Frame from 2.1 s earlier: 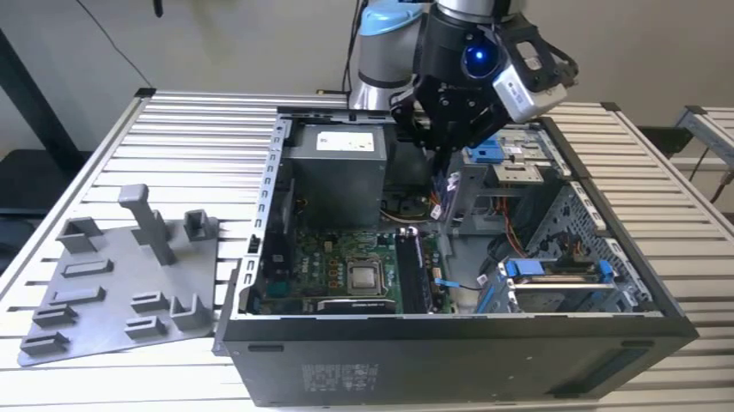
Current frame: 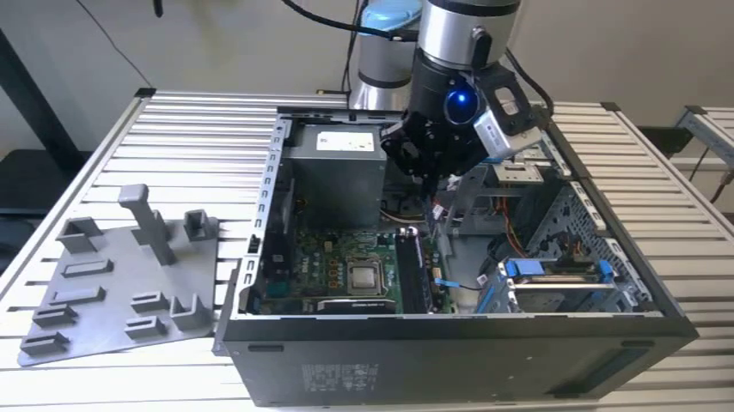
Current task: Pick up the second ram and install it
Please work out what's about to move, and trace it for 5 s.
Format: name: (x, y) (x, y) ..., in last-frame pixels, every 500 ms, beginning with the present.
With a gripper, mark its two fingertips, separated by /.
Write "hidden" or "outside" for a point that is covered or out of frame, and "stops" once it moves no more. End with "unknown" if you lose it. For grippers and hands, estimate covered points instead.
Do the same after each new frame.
RAM stick: (430, 214) (427, 219) (424, 225) (421, 230) (419, 235) (417, 238) (416, 240) (416, 242) (414, 245) (414, 250) (413, 254)
gripper: (428, 194)/(425, 194) (424, 199)/(421, 199) (422, 204)/(418, 204) (420, 209)/(417, 209) (418, 214)/(415, 214) (416, 219)/(413, 219) (415, 220)/(412, 220) (415, 223)/(412, 223) (413, 227)/(410, 227) (412, 233)/(409, 232) (411, 239)/(408, 238)

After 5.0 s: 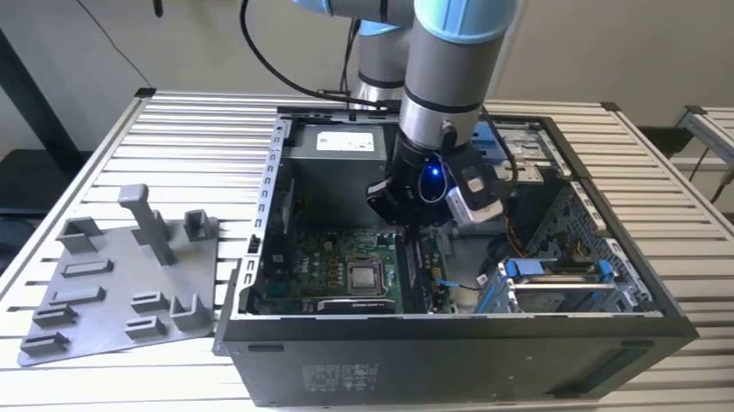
gripper: (411, 239)/(408, 238) (411, 245)/(408, 245) (411, 250)/(408, 250) (411, 254)/(408, 254) stops

